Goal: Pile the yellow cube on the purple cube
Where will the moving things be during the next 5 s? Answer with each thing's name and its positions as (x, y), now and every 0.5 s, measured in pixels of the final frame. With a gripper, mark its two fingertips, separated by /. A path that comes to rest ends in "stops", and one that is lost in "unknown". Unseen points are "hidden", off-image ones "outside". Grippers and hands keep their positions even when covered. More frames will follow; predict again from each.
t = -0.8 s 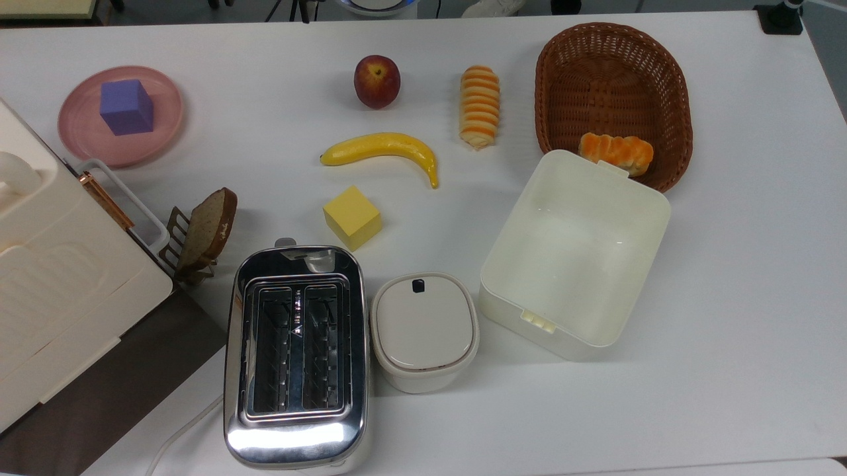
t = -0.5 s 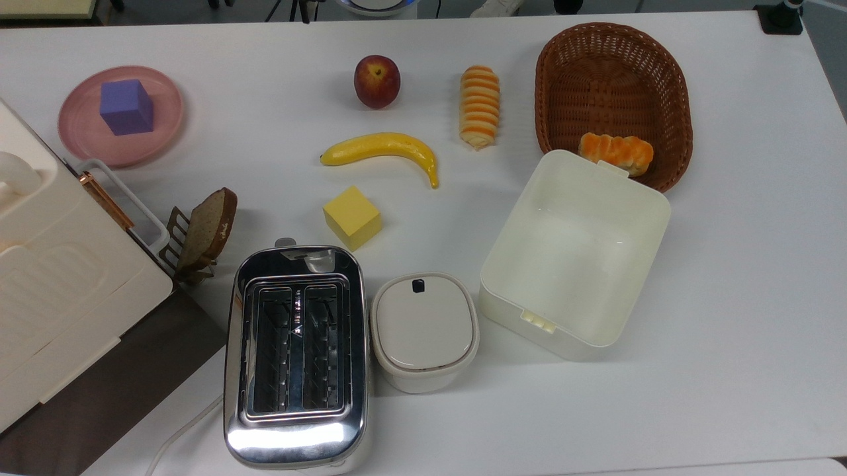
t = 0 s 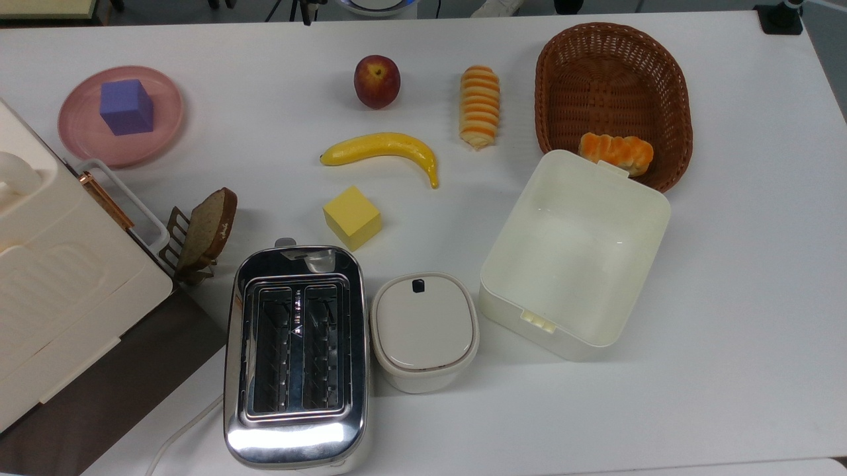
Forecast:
yellow cube: (352, 218) (352, 218) (352, 218) (352, 218) (352, 218) (343, 208) (282, 155) (164, 76) (100, 56) (93, 69) (98, 81)
gripper: (238, 5)/(307, 21) (248, 21)/(317, 36) (304, 161)/(369, 156) (336, 207)/(391, 191) (325, 219)/(378, 202) (329, 222)/(368, 208) (275, 154)/(313, 145) (134, 72)/(173, 62) (84, 56)/(121, 47) (76, 69)/(112, 62) (73, 77)/(124, 68)

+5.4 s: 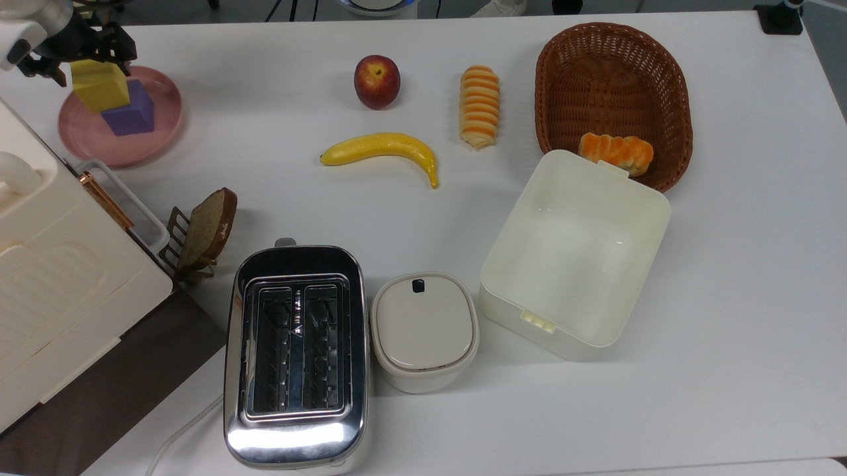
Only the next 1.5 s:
gripper: (67, 81)/(127, 72) (45, 30)/(114, 26) (207, 31)/(278, 35) (271, 24)/(342, 31)

